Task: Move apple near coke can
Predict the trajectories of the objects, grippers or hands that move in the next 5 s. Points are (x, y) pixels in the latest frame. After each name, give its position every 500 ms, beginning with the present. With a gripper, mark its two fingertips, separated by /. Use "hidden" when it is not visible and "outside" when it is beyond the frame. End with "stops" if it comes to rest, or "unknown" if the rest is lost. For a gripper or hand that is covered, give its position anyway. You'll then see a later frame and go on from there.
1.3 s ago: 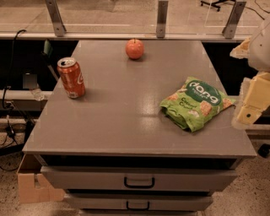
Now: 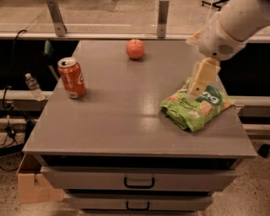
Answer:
red apple: (135, 49) (135, 49) (135, 49) (135, 49) (135, 49) (135, 49) (135, 49) (134, 49) (133, 49) (133, 39) (131, 35)
robot gripper: (191, 97)/(188, 41) (175, 88)/(175, 32) (159, 84)/(165, 33) (146, 81)/(158, 38) (140, 74)/(155, 40) (133, 68)/(150, 41) (127, 61)/(142, 40) (124, 57)/(135, 42) (127, 57)/(132, 45) (127, 49)/(132, 36) (125, 46)/(130, 33)

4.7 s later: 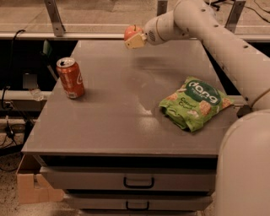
red apple: (133, 35) (130, 39) (120, 50) (109, 61) (102, 69) (95, 78) (90, 83) (90, 84) stops
red coke can: (71, 78) (71, 78) (71, 78) (71, 78) (71, 78) (70, 78) (67, 78) stops
robot gripper: (127, 46)/(132, 32) (123, 50)/(128, 36) (114, 61)/(119, 47) (104, 73)/(109, 57) (99, 81)/(103, 64) (93, 90)/(97, 72) (89, 95)/(92, 76) (88, 99)/(93, 76) (89, 105)/(95, 75) (101, 97)/(108, 58) (116, 74)/(129, 29)

